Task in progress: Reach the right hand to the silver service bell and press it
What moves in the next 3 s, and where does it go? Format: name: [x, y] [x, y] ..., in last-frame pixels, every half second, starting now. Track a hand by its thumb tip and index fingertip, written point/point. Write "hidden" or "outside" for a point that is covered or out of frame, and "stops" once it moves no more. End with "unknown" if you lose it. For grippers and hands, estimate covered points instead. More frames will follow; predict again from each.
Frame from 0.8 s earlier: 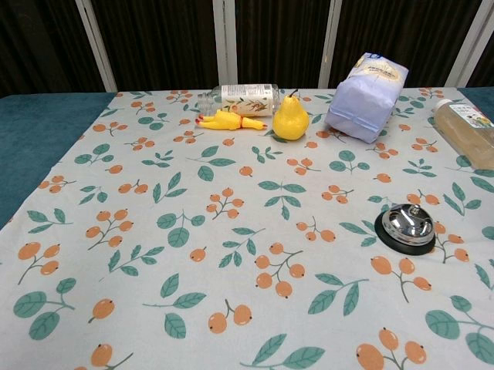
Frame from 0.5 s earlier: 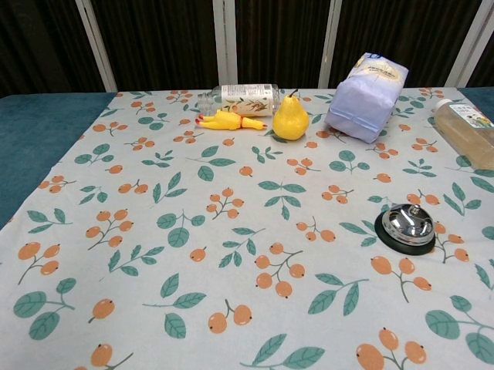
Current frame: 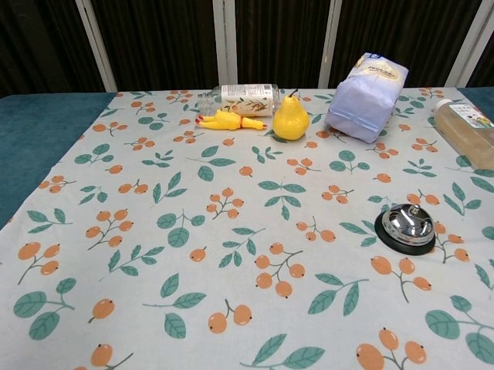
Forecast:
right robot hand with orange fingertips: outside outside [491, 232]/[438, 186] [470, 237]/[420, 193] [458, 247]/[411, 199] [459, 236]/[412, 189] outside

